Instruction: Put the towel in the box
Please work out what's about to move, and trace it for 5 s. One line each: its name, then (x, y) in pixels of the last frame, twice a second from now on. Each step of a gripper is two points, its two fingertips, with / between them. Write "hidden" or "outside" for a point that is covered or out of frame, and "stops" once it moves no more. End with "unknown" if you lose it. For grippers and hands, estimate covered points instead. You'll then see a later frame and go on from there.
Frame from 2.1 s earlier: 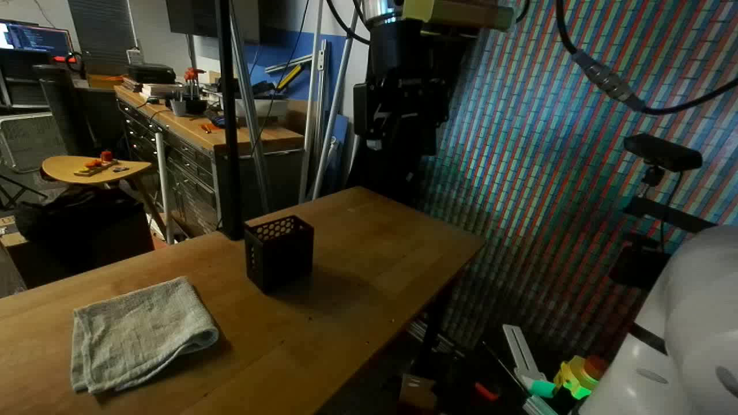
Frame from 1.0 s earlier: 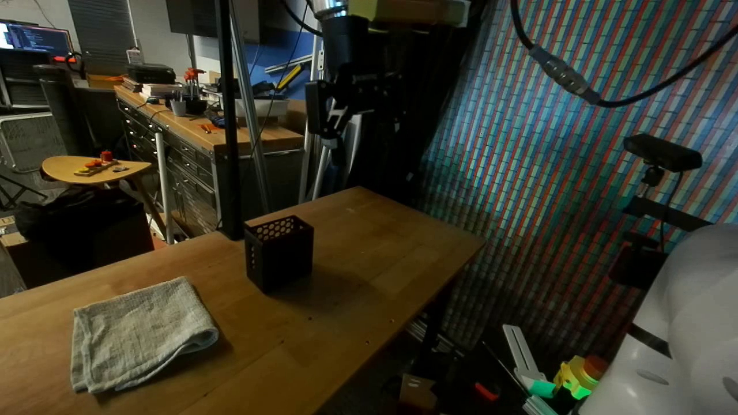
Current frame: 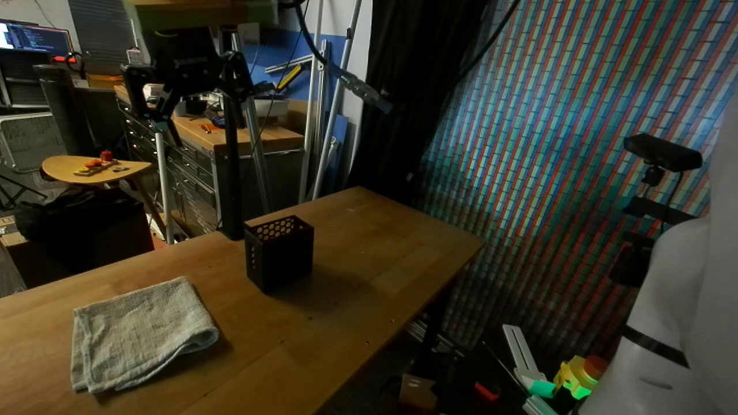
light grey towel: (142, 333) (142, 333) (142, 333) (142, 333) (142, 333) (141, 336) (140, 339) (137, 344) (112, 369) (105, 364) (100, 329)
gripper: (242, 125)/(185, 142) (183, 149)/(121, 168) (157, 196)/(97, 219) (154, 238)/(98, 264) (155, 280)/(99, 308) (141, 305)/(85, 336) (154, 322)/(105, 357) (147, 336)/(100, 370) (110, 375)/(90, 390) (93, 380)/(92, 381) (86, 316)/(86, 316)

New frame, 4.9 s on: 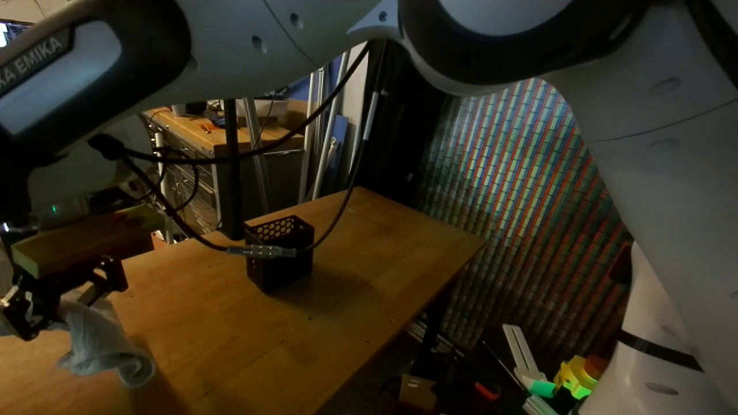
light grey towel: (90, 341) (162, 246) (253, 211) (268, 216) (271, 226) (274, 236) (267, 238) (273, 239) (280, 235) stops
gripper: (81, 329)/(81, 329) (161, 239)/(161, 239) (257, 203)/(257, 203) (285, 198)/(284, 198) (282, 209)/(282, 209) (268, 237)/(268, 237) (258, 250)/(258, 250) (259, 249)/(259, 250) (278, 228)/(264, 232) (285, 207)/(255, 217) (288, 208)/(269, 216)

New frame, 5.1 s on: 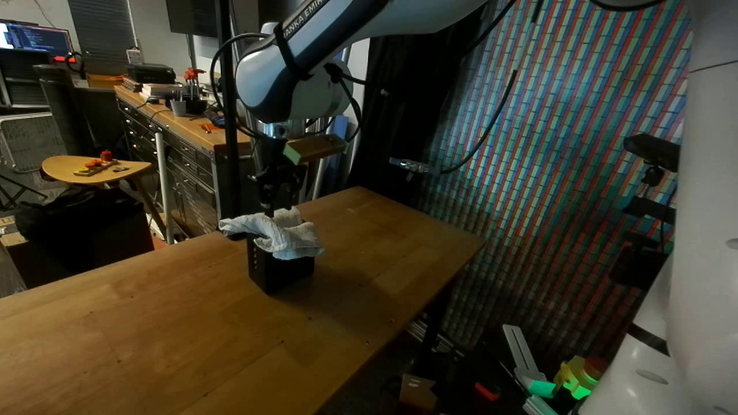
gripper: (287, 208)/(271, 215) (280, 208)/(279, 209) (282, 220)/(281, 221) (286, 231)/(285, 232) (281, 244)/(280, 245) (280, 257)/(279, 257) (279, 259)/(277, 259) (277, 250)/(276, 251) (274, 217)/(273, 218) (265, 204)/(264, 205) (264, 211)/(263, 212)

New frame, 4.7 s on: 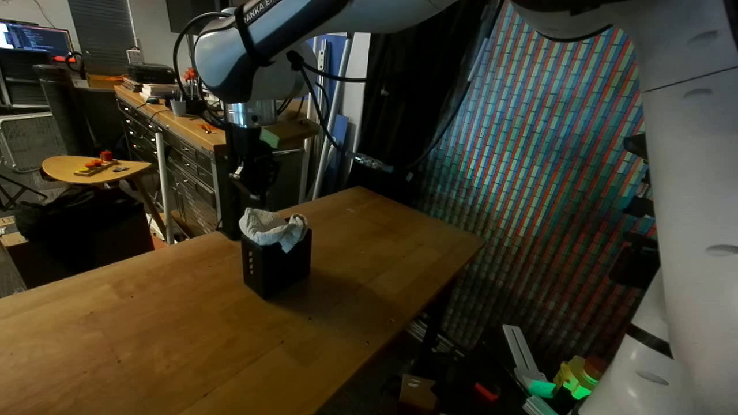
gripper: (263, 207)/(262, 208) (266, 214)/(264, 214) (272, 221)/(271, 222) (282, 235)/(281, 235) (279, 261)/(277, 261) (273, 263)/(272, 264) (273, 253)/(272, 254) (265, 218)/(264, 219) (245, 197)/(240, 200) (236, 195)/(214, 209) (245, 206)/(222, 223)

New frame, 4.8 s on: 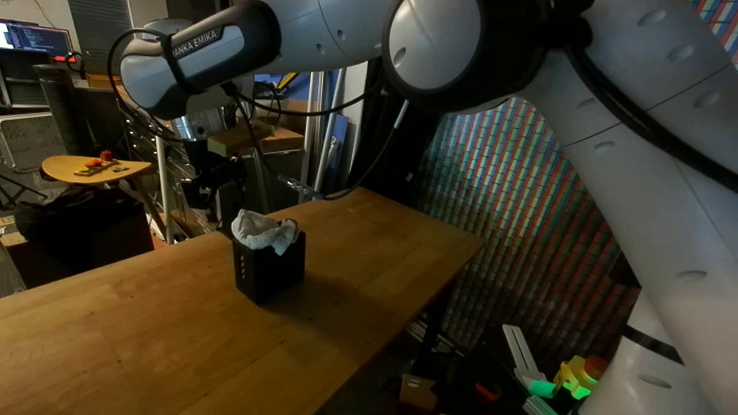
gripper: (243, 202)/(217, 220) (246, 207)/(223, 226) (258, 197)/(239, 223) (246, 197)/(225, 225) (256, 189)/(236, 218) (257, 201)/(236, 231) (256, 207)/(235, 238) (257, 213)/(241, 237) (253, 222)/(249, 228) (252, 215)/(250, 217) (253, 216)/(251, 218)

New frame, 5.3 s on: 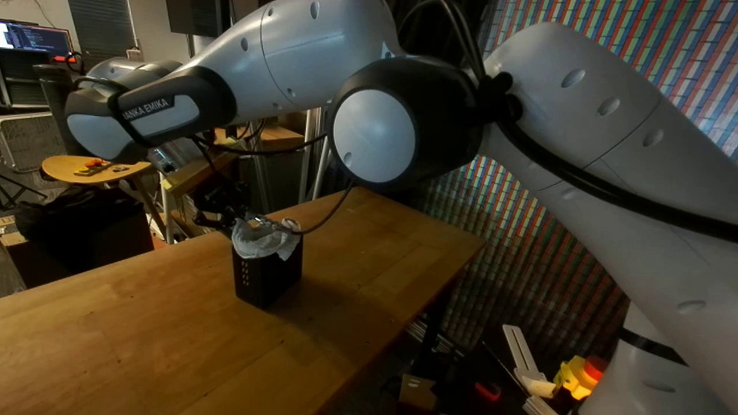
light grey towel: (265, 239) (273, 245) (285, 250) (288, 248) (291, 251) (293, 255) (285, 259) stops
black perforated box: (268, 267) (273, 274) (285, 280) (285, 280) (286, 281) (287, 284) (279, 289) (279, 294) stops
gripper: (252, 229)/(250, 231) (257, 236)/(254, 238) (268, 241)/(265, 243) (277, 229)/(274, 231) (287, 238)/(284, 240) (290, 253)/(288, 255) (284, 258)/(276, 262) (299, 250)/(269, 268) (298, 223)/(259, 245) (282, 200)/(263, 213) (262, 208)/(262, 208)

